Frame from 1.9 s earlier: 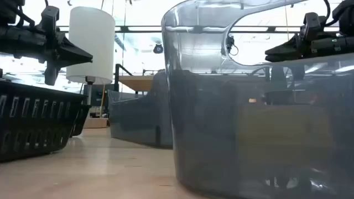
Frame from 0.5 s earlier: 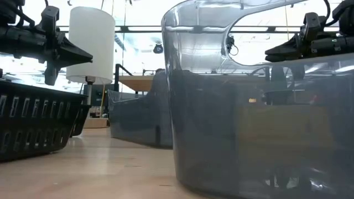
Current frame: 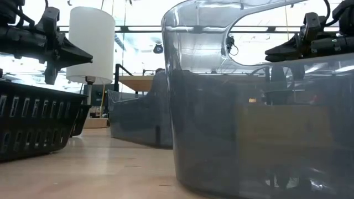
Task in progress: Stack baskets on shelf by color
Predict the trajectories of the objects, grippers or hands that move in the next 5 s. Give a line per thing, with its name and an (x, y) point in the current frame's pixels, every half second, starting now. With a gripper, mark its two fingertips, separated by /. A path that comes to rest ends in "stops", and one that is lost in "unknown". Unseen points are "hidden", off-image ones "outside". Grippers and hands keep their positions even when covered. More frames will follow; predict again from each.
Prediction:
robot's left gripper: (93, 60)/(93, 58) (94, 49)/(94, 46) (91, 22)/(91, 20) outside outside outside outside outside outside outside outside
robot's right gripper: (264, 54)/(264, 58) (264, 53)/(264, 58) (275, 14)/(272, 21) outside (242, 7)/(242, 14) (254, 31)/(254, 35) (258, 50)/(253, 54) (254, 59)/(238, 64) (264, 92)/(247, 93) (267, 106)/(250, 106) (263, 125)/(250, 123)

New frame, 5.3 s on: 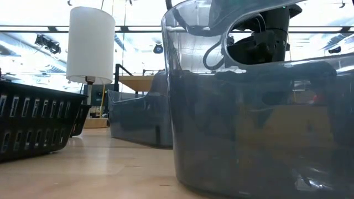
yellow slotted basket: hidden (242, 84) (262, 66) (280, 55) (276, 85) (279, 99) (278, 99) (275, 98) (271, 99) (278, 113) (280, 116)
robot's right gripper: (259, 126)/(258, 125) (266, 99)/(266, 99) (293, 39)/(293, 39) (323, 50)/(323, 50) (303, 81)/(303, 81) (297, 94)/(295, 94) (301, 93)/(290, 94) (296, 93)/(291, 93) (290, 91)/(289, 91) (307, 105)/(303, 105) (300, 84)/(286, 85)

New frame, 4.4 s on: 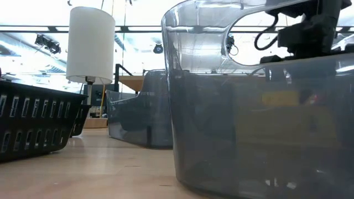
yellow slotted basket: (278, 112) (280, 116) (282, 119) (284, 121) (284, 121) (284, 121) (284, 121) (283, 108) (281, 77) (279, 46) (275, 51)
yellow slotted basket: (284, 127) (284, 127) (284, 127) (284, 127) (284, 127) (284, 127) (284, 127) (283, 114) (281, 83) (279, 52) (275, 57)
robot's right gripper: (302, 103)/(300, 103) (304, 93)/(290, 93) (314, 77)/(310, 81) (335, 93)/(333, 98) (329, 106)/(333, 110) (335, 118)/(339, 120) (328, 119)/(329, 119) (329, 114)/(329, 114) (320, 72)/(320, 72) (292, 2)/(291, 3) (291, 36)/(289, 36)

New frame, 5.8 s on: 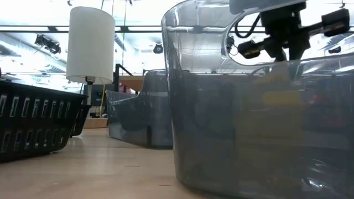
yellow slotted basket: (268, 102) (261, 113) stops
yellow slotted basket: (268, 107) (261, 117) stops
robot's right gripper: (292, 79)/(290, 79) (294, 79)/(278, 82) (293, 73)/(278, 77) (309, 65)/(300, 73) (256, 14)/(251, 31) outside/(190, 15) (183, 12)/(180, 26) (205, 5)/(203, 18) (257, 13)/(254, 28) (305, 42)/(302, 55) (282, 69)/(282, 81)

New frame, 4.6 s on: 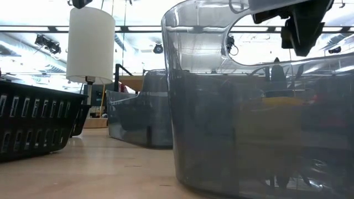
translucent gray basket: (261, 105) (261, 105) (262, 105) (274, 98) (303, 68) (297, 34) (316, 22) (337, 32) (345, 60) (344, 87) (346, 91)
translucent gray basket: hidden hidden hidden hidden hidden (352, 109) (352, 109) (352, 109) (351, 110) (347, 114) (346, 114)
robot's right gripper: (305, 44)/(303, 57) (282, 73)/(281, 84) (274, 100)/(271, 106) (289, 123)/(288, 124) (295, 114)/(295, 114) (282, 56)/(282, 57) (309, 29)/(309, 30) outside outside outside outside

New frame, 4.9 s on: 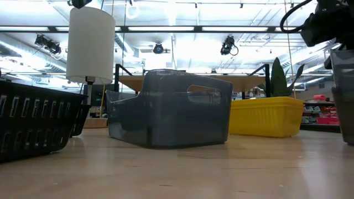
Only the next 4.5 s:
translucent gray basket: (345, 91) (348, 88) (346, 103) stops
translucent gray basket: (170, 111) (170, 111) (170, 111) (170, 111) (170, 111) (170, 111) (170, 111) (170, 111) (183, 109) (199, 69)
robot's right gripper: outside outside outside (288, 17)/(279, 35) (208, 14)/(201, 30) (201, 37)/(188, 52) (210, 74)/(191, 84) (221, 112)/(206, 114) (221, 115)/(220, 115) (238, 54)/(238, 54)

